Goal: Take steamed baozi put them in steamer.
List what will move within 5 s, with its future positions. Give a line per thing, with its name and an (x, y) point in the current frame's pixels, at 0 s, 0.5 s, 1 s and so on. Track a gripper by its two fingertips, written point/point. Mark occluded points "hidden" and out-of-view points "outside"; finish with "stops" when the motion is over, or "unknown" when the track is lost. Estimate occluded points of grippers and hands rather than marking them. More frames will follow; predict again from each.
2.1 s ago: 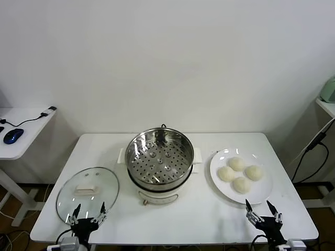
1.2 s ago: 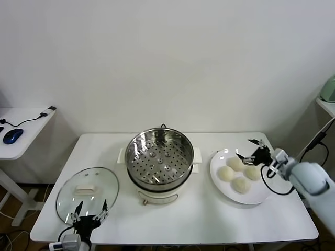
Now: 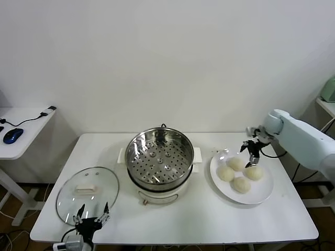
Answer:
white baozi: (237, 164) (237, 164) (234, 159) (216, 141) (182, 133) (166, 143) (160, 145) stops
robot's right gripper: (240, 154)/(244, 170) (238, 156)/(241, 171) (236, 154)/(238, 166) (207, 122)/(214, 134) (168, 135)/(183, 142) (156, 140)/(170, 144) (154, 141)/(170, 146) (161, 124)/(179, 132) (221, 132)/(233, 147) (232, 158)/(239, 176) (228, 164)/(232, 181)

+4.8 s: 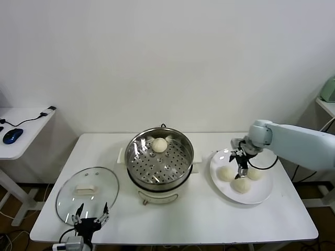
white baozi: (226, 174) (226, 173) (225, 161) (184, 150) (147, 143) (141, 158) stops
robot's right gripper: (230, 163)/(235, 180) (226, 166)/(229, 180) (222, 147)/(224, 161) (173, 123)/(175, 139) (147, 140)/(148, 156) (143, 152)/(144, 167) (152, 142)/(155, 160) (217, 138)/(222, 157) (244, 164)/(249, 183) (245, 174)/(249, 192) (241, 177)/(243, 192)

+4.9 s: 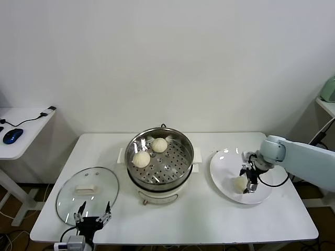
white baozi: (241, 185) (234, 163) (208, 147) (169, 153) (159, 170) (158, 174) stops
robot's right gripper: (241, 176)/(244, 193) (239, 166)/(242, 180) (192, 130)/(203, 143) (156, 158)/(173, 163) (150, 173)/(166, 174) (148, 176)/(167, 177) (161, 155)/(182, 159) (228, 126)/(244, 140) (258, 151)/(267, 168) (257, 164)/(262, 181) (254, 166)/(258, 182)

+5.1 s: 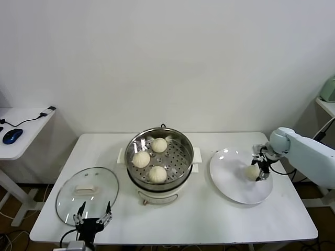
white baozi: (253, 173) (251, 157) (203, 140) (173, 146) (174, 158) stops
robot's left gripper: (85, 202)/(109, 201) (87, 201)/(110, 201) (88, 200)/(111, 200) (86, 200)/(110, 200) (86, 199)/(110, 199) (86, 199)/(110, 198) (86, 197)/(110, 196) (80, 186)/(104, 185) (76, 176)/(101, 176) (68, 170)/(94, 174) (72, 179)/(86, 188)
robot's right gripper: (254, 167)/(258, 182) (248, 149)/(251, 162) (198, 123)/(201, 138) (174, 141)/(177, 156) (175, 152)/(178, 166) (172, 147)/(176, 165) (159, 116)/(157, 134) (204, 81)/(191, 94) (251, 112)/(233, 118) (261, 163)/(242, 165) (261, 186)/(241, 186)

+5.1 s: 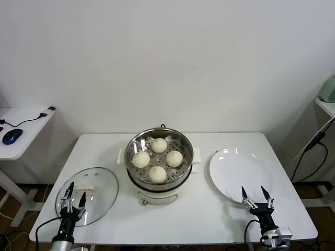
glass lid with white handle: (87, 196) (87, 196) (87, 196) (85, 194) (82, 191) (74, 169) (96, 151) (139, 155) (159, 156) stops
robot's left gripper: (73, 182)/(86, 191) (79, 184)/(86, 195) (78, 178)/(84, 189) (81, 180)/(83, 185) (79, 180)/(79, 181) (63, 157)/(64, 158) (85, 134)/(86, 135) (131, 136)/(132, 138) (153, 137)/(153, 138) stops
robot's right gripper: (261, 188)/(241, 188) (260, 193)/(240, 192) (258, 195)/(238, 194) (256, 197)/(236, 196) (257, 197)/(237, 196) (260, 194)/(240, 194) (258, 190)/(237, 191) (252, 188)/(231, 190) (252, 191)/(231, 193) (252, 192)/(231, 194) (250, 193)/(230, 196)

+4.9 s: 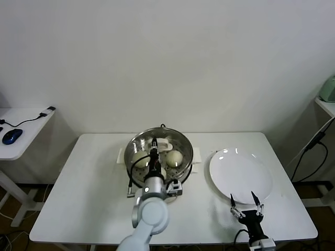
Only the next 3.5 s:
robot's left gripper: (155, 137)/(155, 138) (155, 138)/(155, 141) (155, 135)/(158, 147) (136, 135)/(149, 149) (88, 145)/(113, 152) (77, 169)/(101, 170) (77, 179)/(100, 178) (81, 181)/(103, 179)
robot's right gripper: (251, 193)/(230, 195) (249, 192)/(229, 195) (249, 191)/(228, 193) (247, 189)/(226, 191) (248, 188)/(227, 189) (249, 188)/(228, 189) (248, 189)/(227, 190) (249, 192)/(228, 192)

